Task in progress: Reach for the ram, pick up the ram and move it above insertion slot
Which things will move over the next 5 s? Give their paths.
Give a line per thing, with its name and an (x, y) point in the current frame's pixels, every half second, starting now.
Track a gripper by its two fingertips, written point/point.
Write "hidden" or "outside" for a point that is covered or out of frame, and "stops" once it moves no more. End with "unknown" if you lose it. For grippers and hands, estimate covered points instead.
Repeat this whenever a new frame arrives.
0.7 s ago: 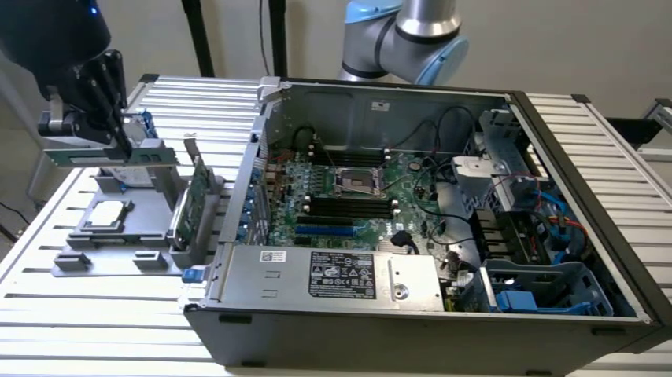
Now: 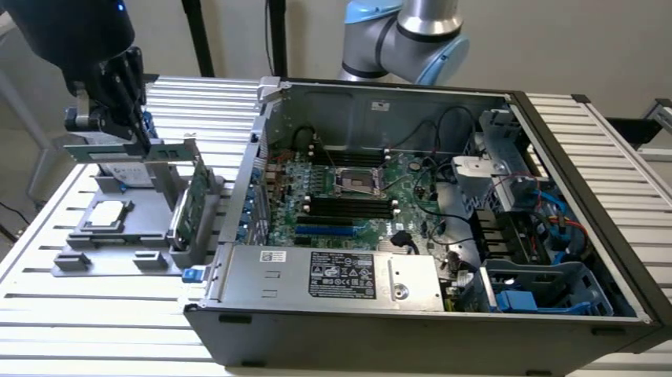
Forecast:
green RAM stick: (131, 153) (142, 150) (153, 146) (163, 141) (174, 136) (184, 131) (195, 126) (207, 123) (220, 120) (233, 118) (250, 114)
gripper: (161, 152)/(161, 154) (175, 149)/(175, 152) (186, 145)/(186, 147) (196, 139)/(196, 141) (206, 134)/(206, 136) (217, 129)/(217, 131) (229, 126)/(229, 128) (242, 123)/(242, 125) (255, 120)/(255, 122) (270, 117)/(270, 119) (283, 114)/(284, 116)

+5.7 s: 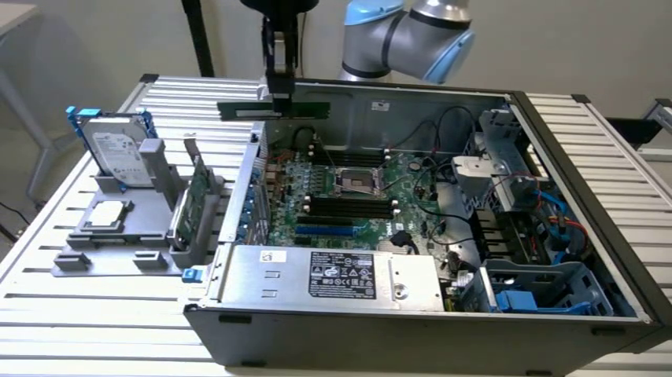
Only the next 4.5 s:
green RAM stick: (274, 110) (288, 111) (302, 113) (316, 114) (330, 115) (333, 115) (336, 114) (339, 113) (341, 111) (343, 109)
gripper: (304, 111)/(305, 113) (321, 111)/(322, 113) (337, 113)/(338, 115) (349, 115)/(350, 117) (355, 117)/(356, 118) (358, 117)/(359, 119) (361, 117)/(361, 119) (363, 116)/(363, 117) (364, 113)/(365, 114) (366, 111)/(366, 113)

